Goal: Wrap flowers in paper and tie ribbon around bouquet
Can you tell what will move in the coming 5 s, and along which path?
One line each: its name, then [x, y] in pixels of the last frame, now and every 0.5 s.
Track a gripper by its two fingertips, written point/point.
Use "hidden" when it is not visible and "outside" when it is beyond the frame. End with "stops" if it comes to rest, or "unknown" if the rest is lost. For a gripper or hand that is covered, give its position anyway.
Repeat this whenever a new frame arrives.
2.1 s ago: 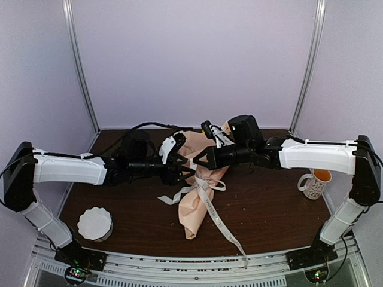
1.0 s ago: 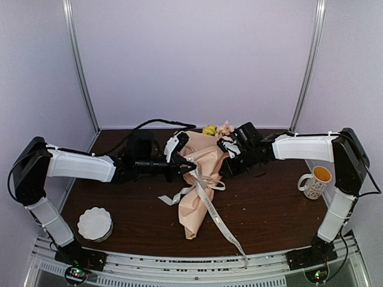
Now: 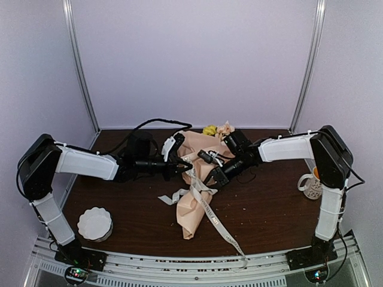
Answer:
robot's left gripper: [191, 166]/[191, 166] [190, 166]/[190, 166] [190, 169]/[190, 169] [189, 168]/[189, 168] [187, 170]/[187, 170] [186, 171]/[186, 171] [185, 174]/[185, 174] [182, 175]/[182, 175] [177, 179]/[177, 179] [173, 176]/[179, 181] [161, 163]/[174, 170]
robot's right gripper: [201, 189]/[203, 188] [198, 196]/[199, 195] [195, 196]/[197, 195] [196, 200]/[196, 200] [201, 187]/[201, 187] [208, 179]/[208, 179] [211, 177]/[211, 177] [215, 173]/[215, 173] [213, 170]/[213, 170] [208, 175]/[208, 175] [205, 175]/[205, 175]

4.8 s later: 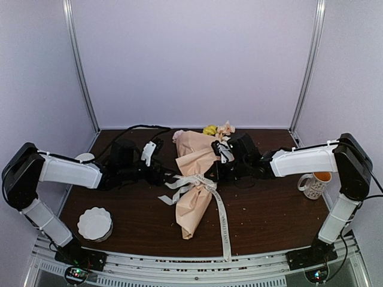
robot's left gripper: [164, 164]/[176, 172] [182, 159]/[188, 168] [194, 176]/[196, 183] [197, 181]/[197, 181] [198, 184]/[198, 184] [198, 184]/[198, 184] [195, 179]/[197, 190] [178, 174]/[184, 185] [163, 191]/[169, 198] [168, 193]/[172, 198] [167, 192]/[167, 192]
robot's right gripper: [205, 175]/[205, 175] [204, 175]/[204, 175] [202, 175]/[202, 175] [204, 174]/[204, 174] [203, 176]/[205, 176] [202, 179]/[203, 179] [207, 177]/[207, 177] [209, 173]/[209, 173] [209, 173]/[209, 173] [209, 173]/[209, 173] [215, 178]/[215, 178]

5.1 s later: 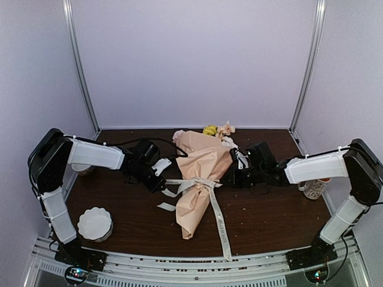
white printed ribbon: [202, 201] [197, 193] [197, 191] [198, 190] [199, 190] [201, 190] stops
robot's left gripper: [164, 188]/[164, 188] [154, 185]/[155, 185] [152, 183]/[152, 183] [151, 182]/[152, 182] [152, 182]/[152, 182] [152, 182]/[152, 182] [153, 180]/[154, 180] [158, 182]/[159, 182] stops
robot's right gripper: [221, 181]/[221, 181] [235, 191]/[235, 191] [244, 194]/[244, 194] [248, 200]/[248, 200] [249, 201]/[249, 201] [251, 202]/[251, 202] [252, 202]/[252, 202] [245, 185]/[251, 187] [201, 180]/[209, 177] [199, 191]/[207, 186] [201, 191]/[208, 187]

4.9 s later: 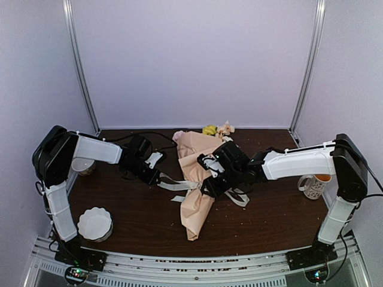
white printed ribbon: [203, 190] [202, 188] [199, 193] [195, 193] [194, 193] [194, 193] [196, 192] [198, 193] stops
robot's left gripper: [160, 182]/[160, 183] [160, 182]/[160, 183] [160, 183]/[160, 183] [160, 182]/[160, 182] [160, 182]/[160, 182] [160, 182]/[160, 182] [160, 172]/[160, 172] [161, 171]/[161, 171] [161, 172]/[161, 172] [158, 184]/[160, 185] [149, 153]/[164, 163]
robot's right gripper: [201, 191]/[208, 187] [206, 184]/[206, 184] [217, 215]/[218, 214] [232, 194]/[244, 189] [220, 197]/[236, 189] [227, 194]/[227, 194] [231, 214]/[231, 214] [235, 226]/[235, 226] [237, 229]/[237, 229] [243, 198]/[244, 198] [264, 141]/[285, 140]

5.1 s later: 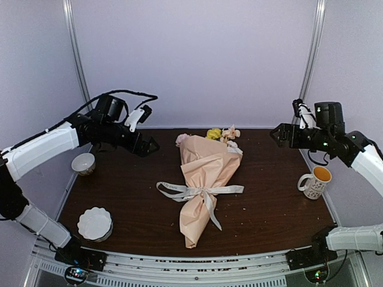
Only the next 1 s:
robot's left gripper: [141, 139]/[158, 148] [107, 138]/[127, 142] [106, 144]/[127, 146]
robot's right gripper: [271, 133]/[291, 135] [289, 142]/[306, 149] [289, 149]/[306, 157]

